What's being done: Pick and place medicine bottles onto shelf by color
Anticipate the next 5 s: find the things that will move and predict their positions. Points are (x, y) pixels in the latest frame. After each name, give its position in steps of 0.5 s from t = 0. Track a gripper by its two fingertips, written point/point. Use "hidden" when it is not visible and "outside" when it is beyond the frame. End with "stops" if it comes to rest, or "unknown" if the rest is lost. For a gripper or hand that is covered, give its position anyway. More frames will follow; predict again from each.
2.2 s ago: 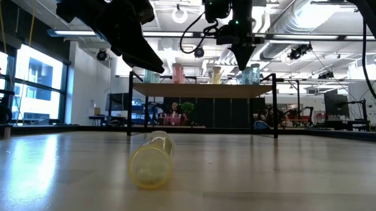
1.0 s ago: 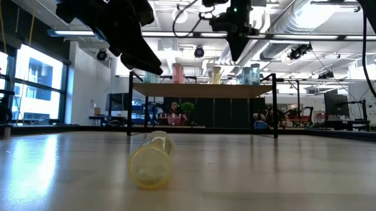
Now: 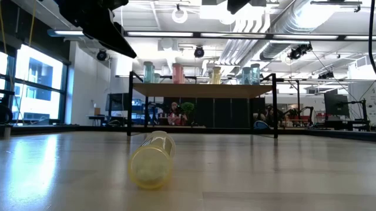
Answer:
robot's left gripper: (135, 57)/(131, 53) (127, 63)/(121, 59) (118, 61)/(112, 57) (116, 45)/(110, 38) (116, 44)/(110, 37) (116, 44)/(109, 37) (115, 44)/(108, 37) (112, 43)/(103, 33) (120, 32)/(110, 18) outside outside
robot's right gripper: (230, 14)/(231, 15) outside outside outside/(171, 21) (135, 79)/(169, 95) (145, 139)/(180, 147) (156, 173)/(179, 175) (122, 78)/(141, 86) outside outside outside

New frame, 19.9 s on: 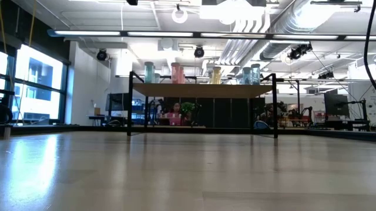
yellow medicine bottle: hidden (229, 12) (230, 36) (223, 60) (218, 64) (218, 71) stops
robot's right gripper: outside outside/(223, 3) (226, 22)/(228, 26) (219, 50)/(222, 53) (214, 56)/(217, 59) (213, 65)/(216, 67) (214, 66)/(217, 68) (214, 67)/(217, 69) (214, 66)/(219, 70) (211, 61)/(217, 65) (213, 43)/(218, 48)

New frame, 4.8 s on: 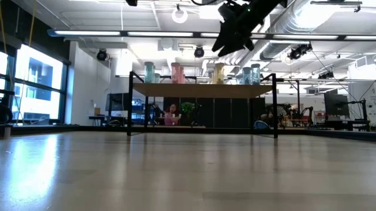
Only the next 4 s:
robot's left gripper: outside outside (109, 11)/(105, 1) (100, 48)/(95, 41) (100, 55)/(97, 50) stops
robot's right gripper: (212, 52)/(218, 57) (227, 10)/(228, 18) outside/(262, 9) (286, 36)/(280, 44) (297, 43)/(291, 50) (296, 48)/(290, 54) stops

